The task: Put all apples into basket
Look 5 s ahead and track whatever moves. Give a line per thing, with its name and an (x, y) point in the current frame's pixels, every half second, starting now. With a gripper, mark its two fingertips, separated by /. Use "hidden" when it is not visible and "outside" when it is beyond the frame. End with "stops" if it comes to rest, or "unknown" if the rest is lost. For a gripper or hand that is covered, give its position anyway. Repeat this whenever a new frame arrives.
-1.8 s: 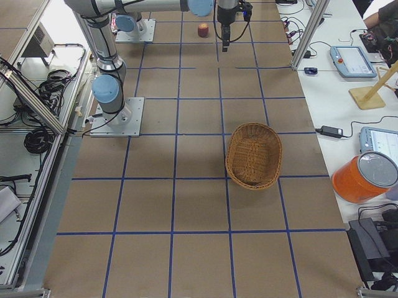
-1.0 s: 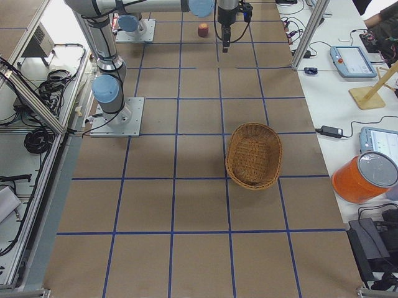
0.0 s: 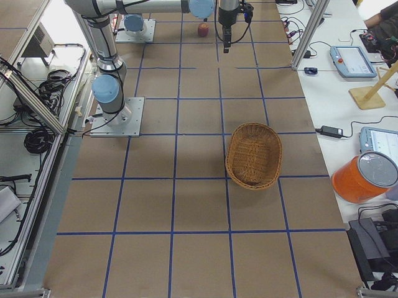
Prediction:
red-yellow apple: (203, 30) (203, 30) (203, 30) (208, 40) (214, 53) (216, 58) (217, 60) stops
robot's left gripper: (204, 15)/(205, 22) (203, 25)/(204, 31) (202, 27)/(203, 34) (210, 29)/(213, 34) (212, 49)/(217, 54) (214, 59)/(219, 64) (221, 41)/(228, 46) (221, 11)/(224, 17) outside/(217, 3) outside/(210, 3) (206, 3)/(204, 9)
robot's right gripper: (225, 41)/(226, 53) (225, 40)/(226, 53) (225, 40)/(226, 53) (225, 40)/(226, 53) (225, 40)/(226, 53) (225, 40)/(226, 53) (225, 40)/(226, 53) (225, 37)/(226, 50) (224, 36)/(225, 47) (224, 48)/(224, 59) (222, 56)/(222, 67)

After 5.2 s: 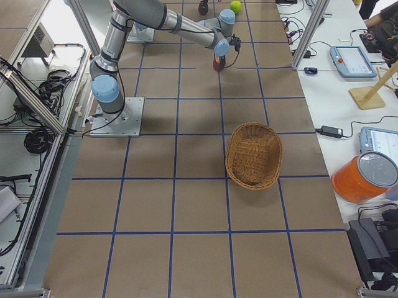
red-yellow apple: (219, 63) (232, 80) (245, 98) (254, 120) (254, 154) (256, 167) (260, 168) stops
dark red apple: (203, 9) (208, 11) (212, 13) (216, 21) (218, 43) hidden hidden hidden hidden (218, 63) (218, 63)
robot's left gripper: (205, 5)/(203, 11) (204, 6)/(203, 11) (209, 5)/(210, 10) (217, 17)/(220, 23) (219, 41)/(222, 47) (217, 55)/(219, 61) (218, 52)/(221, 59) (226, 31)/(231, 36) (229, 4)/(231, 10) outside/(234, 0) outside/(237, 6)
robot's right gripper: (220, 58)/(221, 68) (223, 54)/(223, 63) (245, 69)/(246, 79) (254, 121)/(259, 134) (253, 157)/(259, 171) (255, 150)/(263, 167) (255, 114)/(262, 130) (248, 85)/(252, 99) (235, 54)/(236, 67) (222, 49)/(220, 60) (222, 54)/(220, 65)

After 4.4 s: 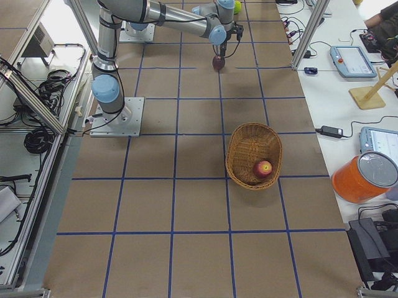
dark red apple: (218, 63) (218, 63) (218, 63) (221, 71) (232, 101) (244, 131) (246, 161) stops
green apple: (236, 7) (236, 7) (236, 7) (234, 10) (230, 20) (225, 30) (220, 50) (217, 61) (216, 65) stops
robot's left gripper: outside/(233, 1) outside/(236, 4) (236, 4)/(237, 11) (236, 5)/(237, 11) (231, 3)/(232, 8) (225, 20)/(228, 25) (220, 48)/(223, 55) (217, 58)/(220, 66) (220, 43)/(222, 50) (207, 7)/(208, 14) outside
robot's right gripper: (224, 48)/(223, 59) (222, 53)/(220, 64) (220, 58)/(218, 68) (223, 57)/(221, 66) (238, 67)/(239, 78) (248, 117)/(251, 130) (247, 151)/(253, 166) (250, 135)/(256, 152) (246, 91)/(250, 106) (235, 55)/(234, 68) (223, 52)/(222, 63)

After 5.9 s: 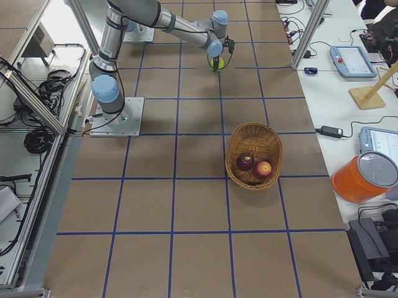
green apple: (217, 64) (238, 84) (257, 105) (256, 130) (254, 150) stops
robot's right gripper: (215, 61)/(216, 70) (235, 64)/(236, 73) (253, 102)/(257, 114) (250, 135)/(254, 149) (253, 122)/(258, 138) (234, 52)/(237, 65) (221, 34)/(224, 46) (224, 36)/(227, 48) stops

